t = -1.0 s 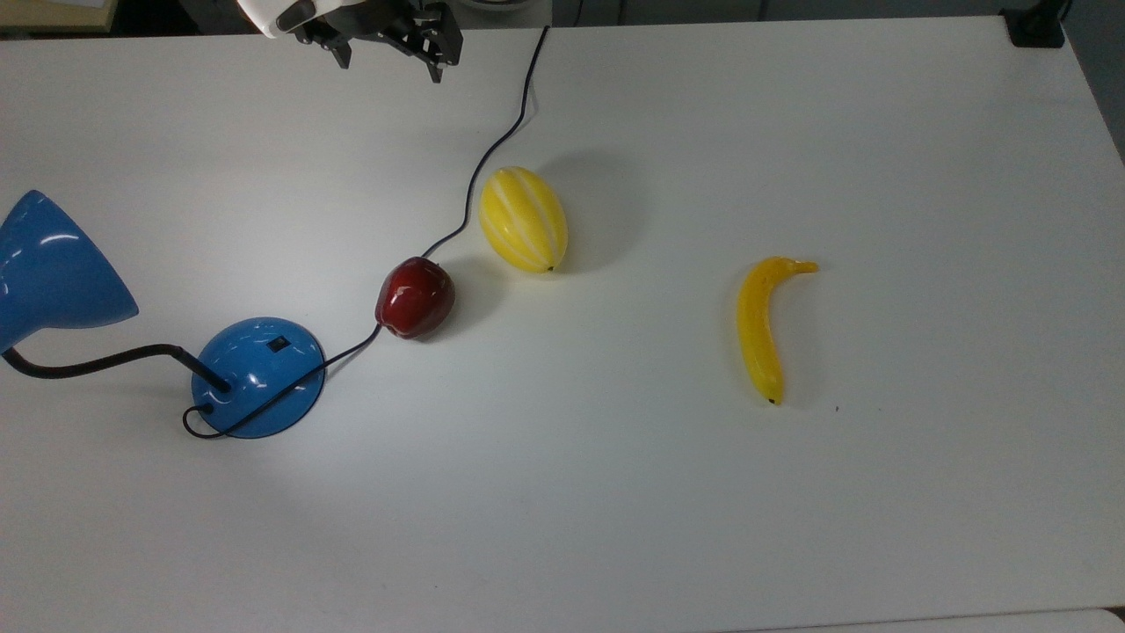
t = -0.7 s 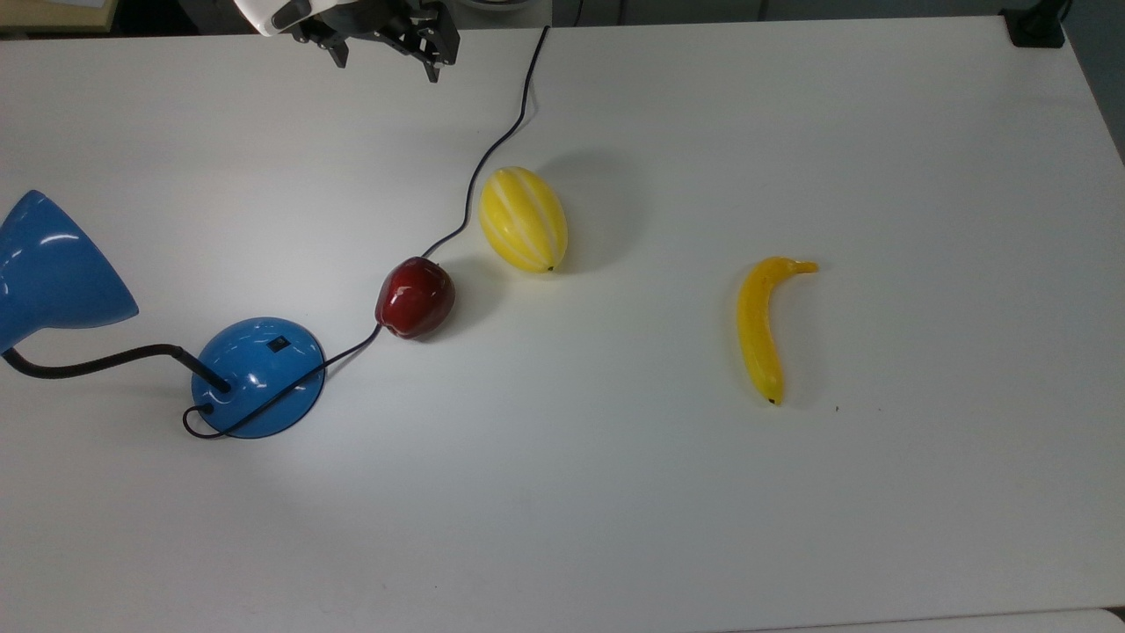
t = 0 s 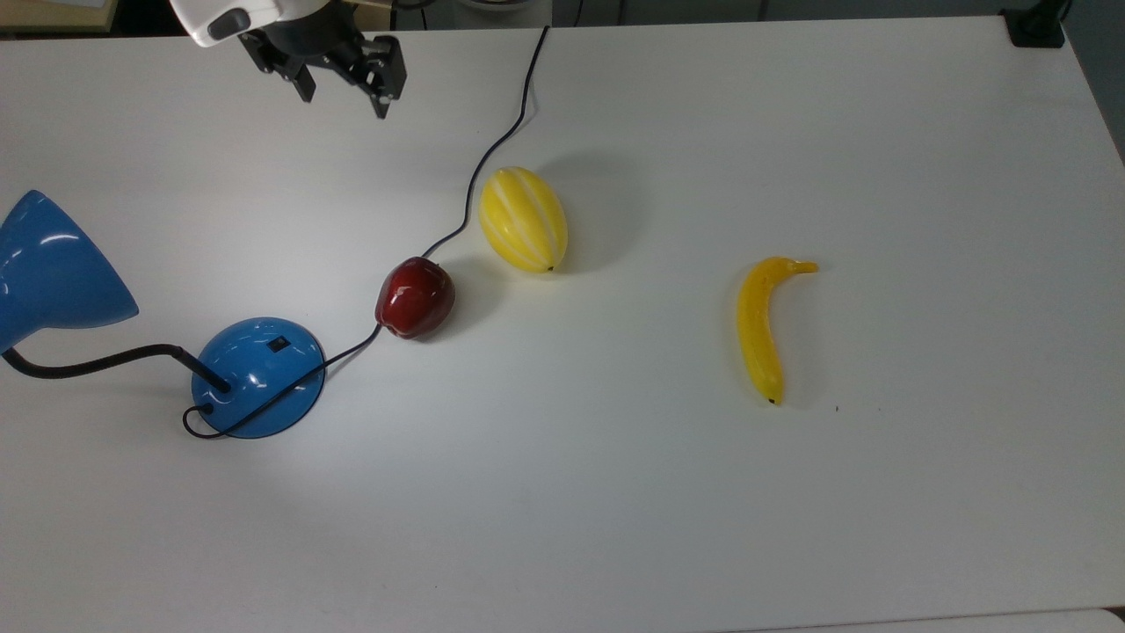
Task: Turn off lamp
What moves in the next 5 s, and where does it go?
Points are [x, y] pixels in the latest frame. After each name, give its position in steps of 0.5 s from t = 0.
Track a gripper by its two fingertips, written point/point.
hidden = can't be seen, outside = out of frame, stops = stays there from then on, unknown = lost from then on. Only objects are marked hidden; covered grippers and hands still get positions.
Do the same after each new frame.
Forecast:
gripper: [310, 92]/[382, 107] [324, 189]/[326, 190] [280, 267]/[280, 268] [245, 320]/[246, 320] [247, 342]/[248, 342] [257, 346]/[258, 346] [271, 349]/[271, 350] [272, 349]/[272, 349] [274, 347]/[275, 347] [282, 339]/[283, 340] [302, 314]/[303, 315]

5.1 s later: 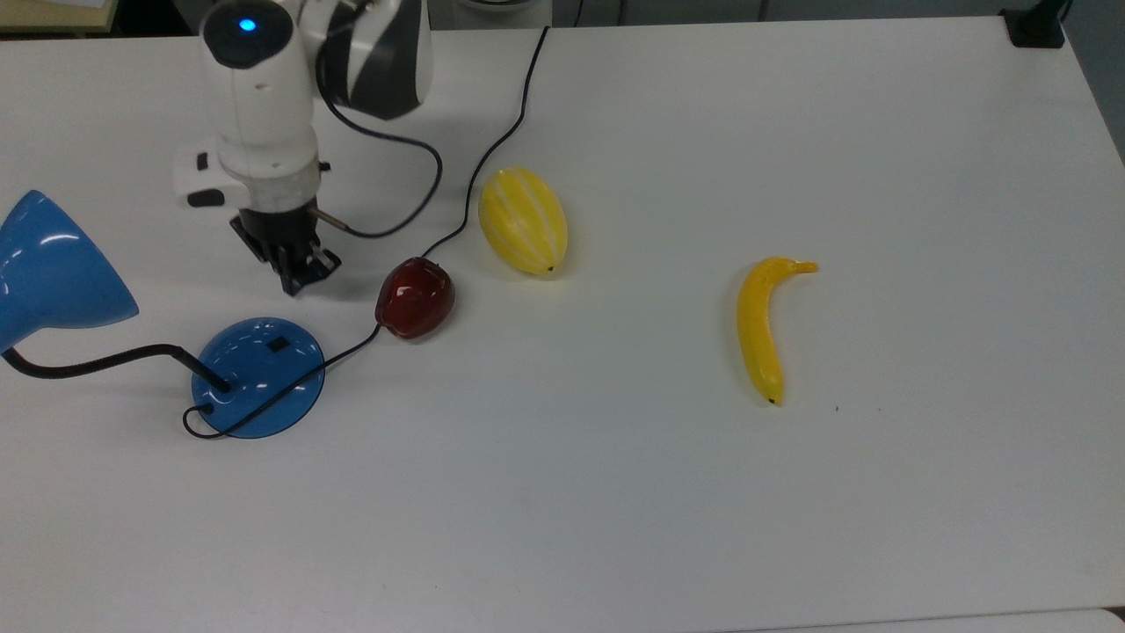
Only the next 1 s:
gripper: [296, 289]/[296, 289] [346, 164]/[356, 166] [385, 95]/[460, 100]

